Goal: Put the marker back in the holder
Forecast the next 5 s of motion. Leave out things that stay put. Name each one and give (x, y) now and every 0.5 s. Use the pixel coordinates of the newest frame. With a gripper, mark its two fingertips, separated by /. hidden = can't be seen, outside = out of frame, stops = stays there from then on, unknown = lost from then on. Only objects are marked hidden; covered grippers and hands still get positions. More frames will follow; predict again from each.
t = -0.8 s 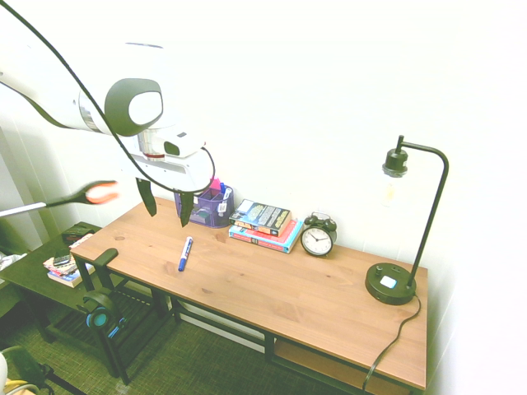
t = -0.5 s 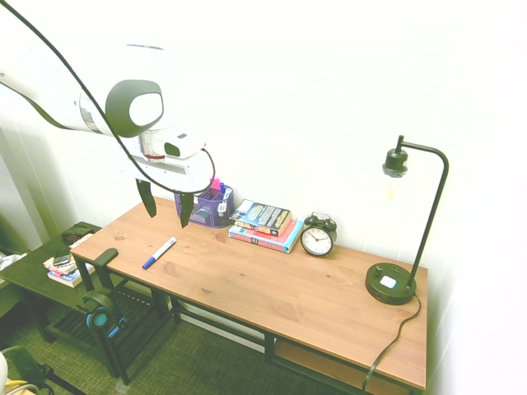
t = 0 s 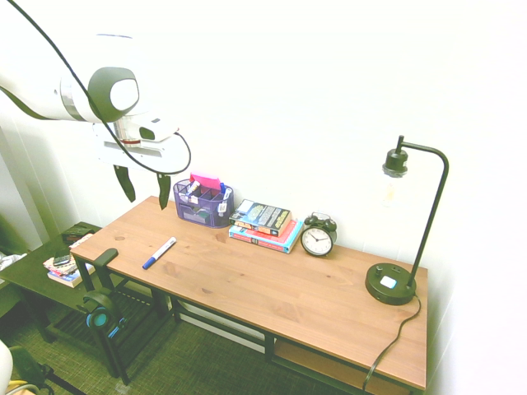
white marker with blue cap: (159, 253) (159, 253) (159, 253) (159, 253) (159, 253) (159, 253) (160, 253) (163, 255) (164, 235) (148, 177) (179, 166)
gripper: (163, 207)/(135, 199) (166, 216)/(141, 210) (181, 236)/(158, 231) (182, 243)/(158, 238) (181, 246)/(157, 241) (181, 246)/(160, 242) (177, 246)/(165, 243) (171, 245)/(169, 244) (174, 228)/(171, 228) (157, 166)/(155, 166) (188, 154)/(187, 153)

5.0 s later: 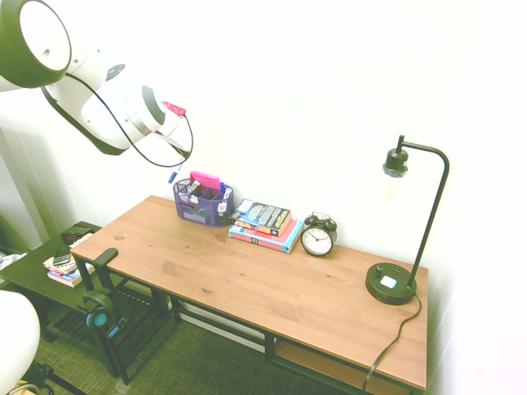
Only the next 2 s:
white marker with blue cap: (179, 166) (186, 166) (187, 171) (187, 172) (179, 193)

